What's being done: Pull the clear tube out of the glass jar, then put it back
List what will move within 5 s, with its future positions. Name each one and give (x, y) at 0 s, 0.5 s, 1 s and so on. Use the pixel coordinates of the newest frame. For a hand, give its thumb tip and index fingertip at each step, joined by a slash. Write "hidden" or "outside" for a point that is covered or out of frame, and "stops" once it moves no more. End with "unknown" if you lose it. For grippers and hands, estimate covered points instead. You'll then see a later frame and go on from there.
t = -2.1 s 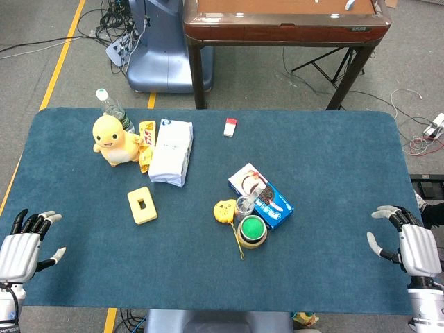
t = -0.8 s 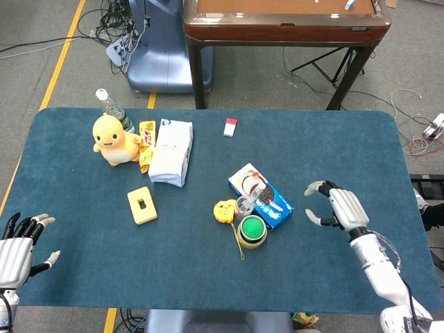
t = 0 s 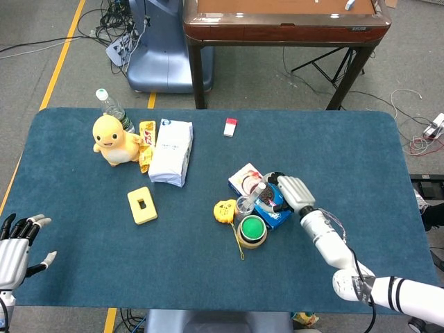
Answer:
clear tube with white cap: (253, 197) (253, 197) (253, 197) (252, 196) (252, 193) (267, 187) (291, 185) (303, 189) (310, 187) (305, 191) (306, 191)
right robot hand: (257, 200)/(262, 182) (250, 203)/(251, 187) (248, 203)/(248, 189) (248, 201)/(250, 189) (249, 197)/(252, 186) (266, 190)/(267, 179) (290, 188)/(291, 179) (301, 191)/(303, 183) (308, 190)/(310, 181) (301, 194)/(303, 185) (303, 194)/(305, 185)

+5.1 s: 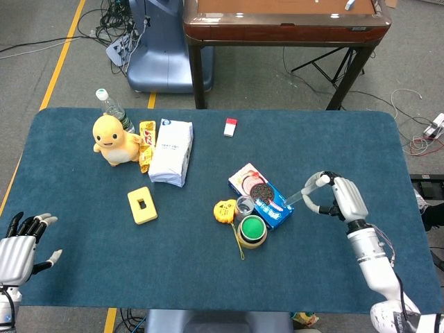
clear tube with white cap: (306, 191) (312, 187) (306, 192) (310, 190) (306, 192) (299, 192) (272, 190) (258, 188) (251, 192) (249, 199) (251, 204)
left robot hand: (62, 250)/(57, 219) (61, 251)/(57, 219) (60, 251)/(56, 220) (60, 251)/(56, 219) (61, 251)/(56, 220) (61, 251)/(56, 220) (58, 252)/(53, 220) (55, 253)/(49, 222) stops
right robot hand: (304, 194)/(305, 185) (310, 191)/(312, 182) (304, 195)/(306, 186) (307, 193)/(309, 184) (303, 195)/(305, 186) (297, 195)/(299, 185) (271, 194)/(272, 183) (258, 192)/(259, 180) (251, 197)/(252, 185) (247, 205)/(248, 192) (259, 211)/(261, 185)

